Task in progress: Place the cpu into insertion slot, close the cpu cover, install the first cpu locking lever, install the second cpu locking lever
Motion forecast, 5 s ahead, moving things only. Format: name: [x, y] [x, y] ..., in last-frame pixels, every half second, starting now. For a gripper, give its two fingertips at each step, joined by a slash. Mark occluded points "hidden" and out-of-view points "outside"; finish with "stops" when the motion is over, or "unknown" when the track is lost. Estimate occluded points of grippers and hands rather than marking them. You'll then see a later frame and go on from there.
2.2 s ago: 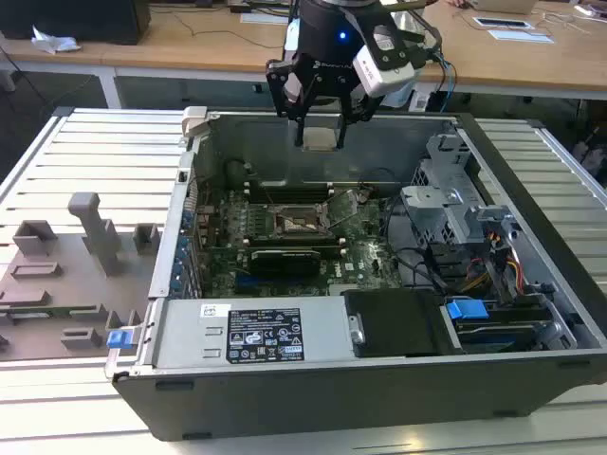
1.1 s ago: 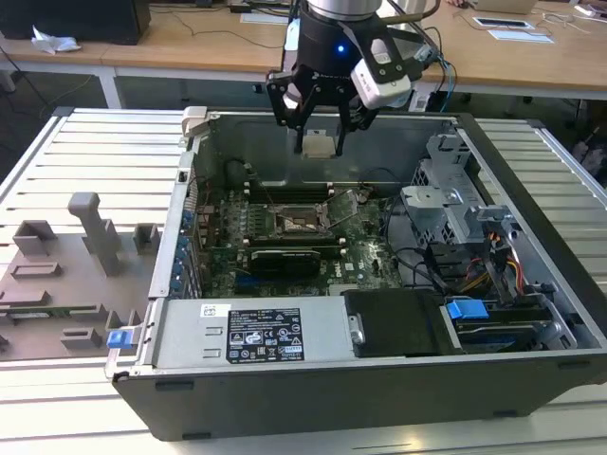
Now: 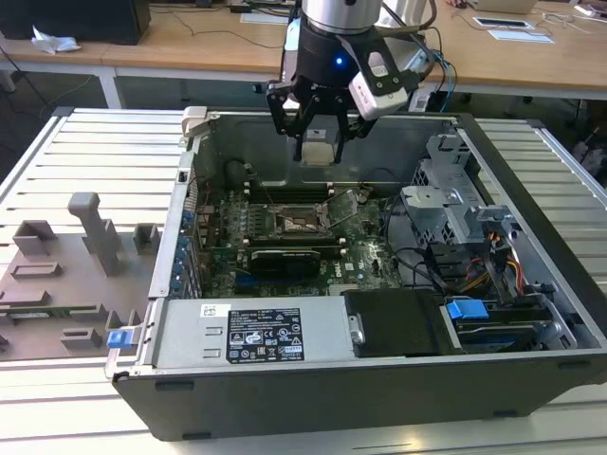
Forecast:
square silver CPU: [318, 155] [317, 157] [316, 161] [316, 164] [316, 166] [315, 170] [315, 171] [314, 169] [313, 173] [313, 177] [312, 182]
gripper: [333, 160]/[300, 159] [333, 163]/[300, 161] [332, 166]/[300, 165] [332, 169]/[300, 167] [331, 171]/[299, 170] [331, 176]/[299, 175] [330, 178]/[299, 176] [329, 174]/[298, 173] [328, 177]/[298, 176] [327, 181]/[297, 180] [326, 187]/[297, 186]

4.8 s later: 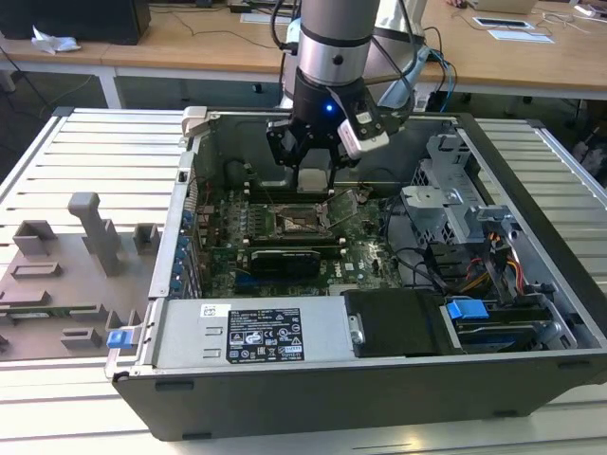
gripper: [327, 184]/[297, 183] [326, 190]/[297, 189] [326, 191]/[297, 190] [326, 191]/[297, 190] [327, 192]/[298, 189] [327, 193]/[298, 189] [328, 194]/[299, 189] [328, 195]/[300, 188] [329, 197]/[301, 188] stops

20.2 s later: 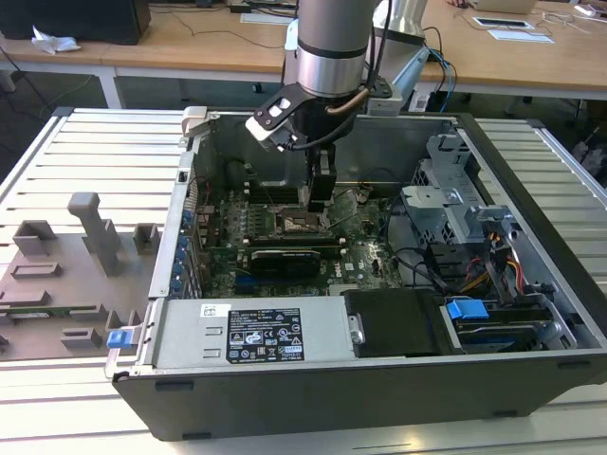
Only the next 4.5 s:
square silver CPU: [313, 198] [311, 199] [310, 201] [309, 204] [305, 205] [302, 206] stops
gripper: [315, 210]/[314, 190] [314, 211]/[313, 191] [313, 214]/[311, 193] [312, 217]/[310, 196] [311, 220]/[309, 200] [306, 218]/[304, 198] [304, 219]/[303, 199] stops

